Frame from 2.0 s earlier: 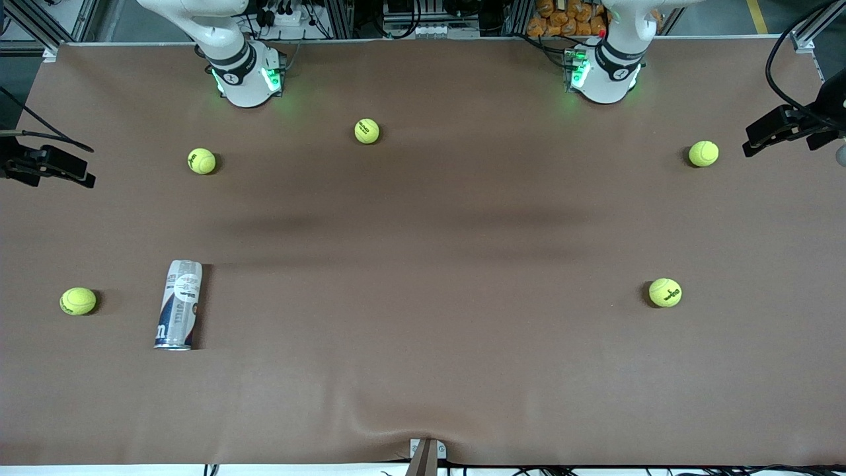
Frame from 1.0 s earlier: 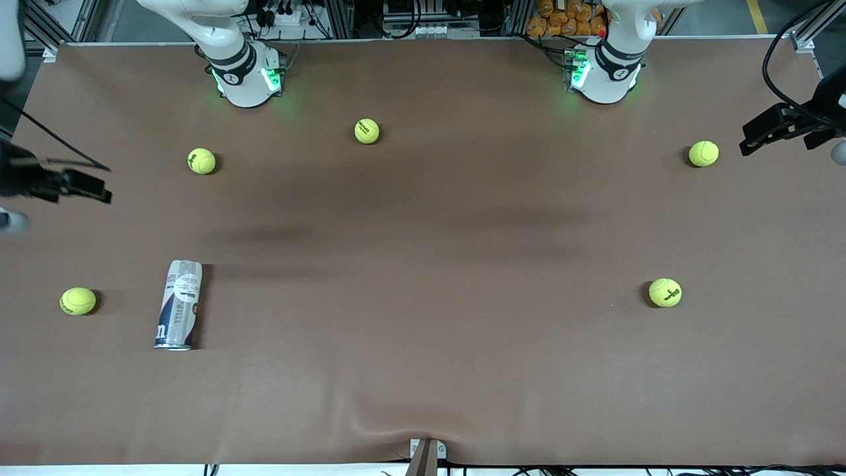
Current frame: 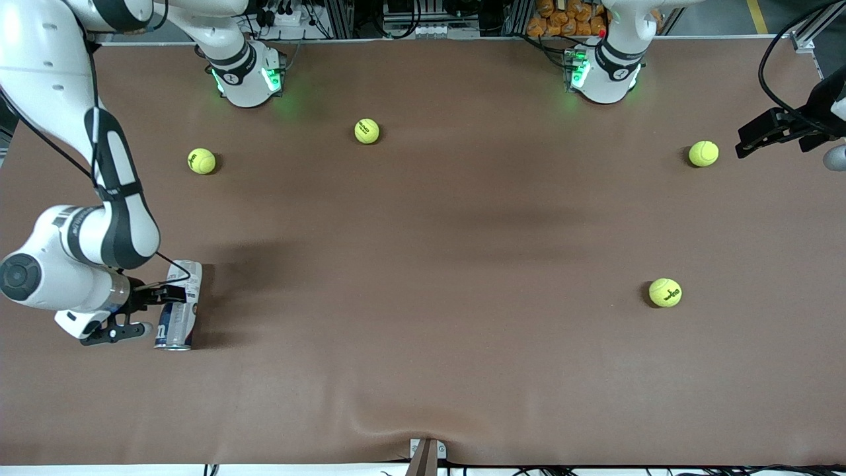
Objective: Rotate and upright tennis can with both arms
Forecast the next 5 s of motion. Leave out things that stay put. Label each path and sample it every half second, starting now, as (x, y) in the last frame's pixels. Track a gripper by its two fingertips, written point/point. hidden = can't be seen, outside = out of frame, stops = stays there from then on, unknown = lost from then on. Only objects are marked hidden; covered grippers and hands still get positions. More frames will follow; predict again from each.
white and blue tennis ball can: (178, 305) (176, 305) (170, 310) (163, 318) (200, 315) (280, 301) (360, 288) (407, 274) (425, 271) (430, 273) (430, 277)
robot's left gripper: (740, 154)/(798, 147) (740, 154)/(798, 147) (739, 154)/(798, 147) (739, 154)/(796, 148) (738, 154)/(796, 148) (738, 154)/(796, 148) (735, 157)/(792, 151) (730, 161)/(786, 155) (724, 164)/(779, 159) (720, 165)/(774, 160) (683, 189)/(731, 187)
robot's right gripper: (145, 306)/(182, 299) (156, 304)/(190, 298) (168, 296)/(196, 291) (165, 305)/(184, 295) (158, 328)/(177, 309) (231, 333)/(241, 308) (357, 308)/(356, 283) (398, 293)/(396, 271) (420, 284)/(419, 263) (420, 292)/(419, 263) (424, 285)/(425, 256)

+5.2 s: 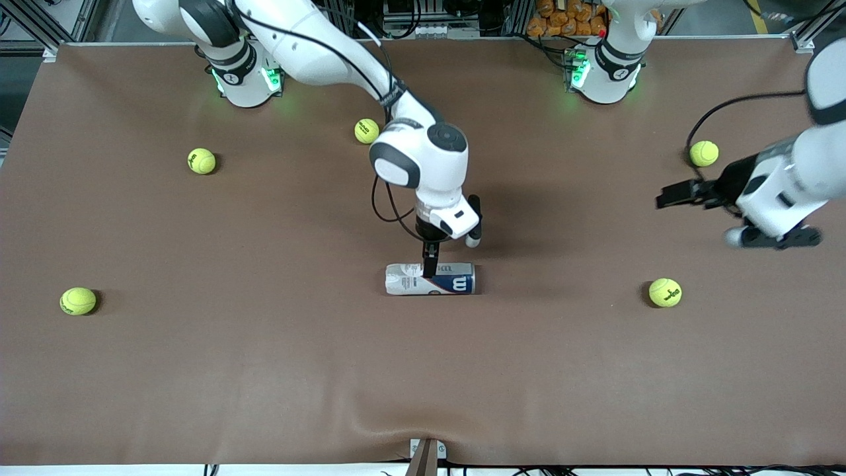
robot's left gripper: (656, 206)/(699, 205) (604, 240)/(638, 239) (575, 260)/(603, 256) (546, 273)/(568, 265) (518, 276)/(534, 264) (508, 277)/(516, 268) (499, 277)/(503, 270) (492, 279)/(493, 274) (479, 275)/(480, 273) (469, 273)/(471, 272) (460, 276)/(461, 276)
robot's right gripper: (427, 276)/(428, 246) (386, 276)/(399, 242) (250, 310)/(285, 277) (144, 287)/(193, 264) (81, 253)/(136, 239) (58, 213)/(117, 209) (35, 202)/(93, 201) (36, 196)/(90, 200) (31, 196)/(86, 198) stops

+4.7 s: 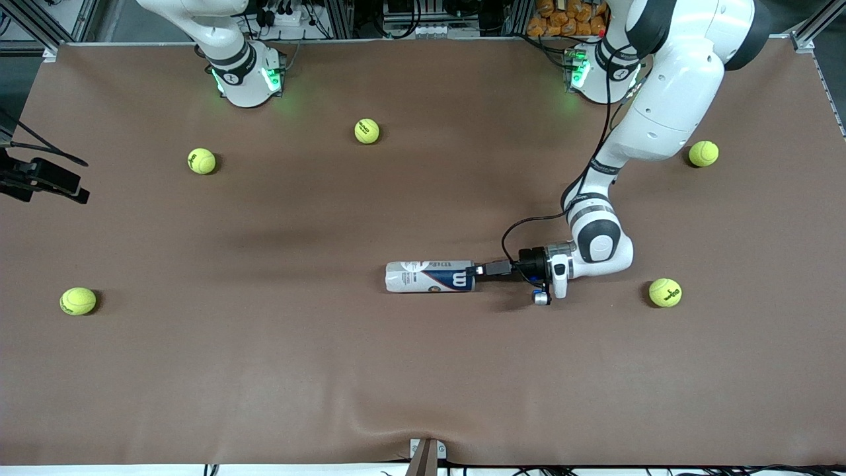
white and blue tennis ball can: (430, 276) (426, 282) (427, 288) (443, 274) (444, 257) (443, 246) (446, 241) stops
robot's left gripper: (467, 272)/(468, 272) (459, 280)/(459, 280) (458, 288)/(458, 288) (460, 269)/(461, 269) (447, 249)/(449, 250) (434, 231)/(437, 231) (430, 227)/(432, 227) (422, 228)/(440, 232) (431, 224)/(477, 233) (557, 237)/(613, 241) (668, 232)/(727, 231)

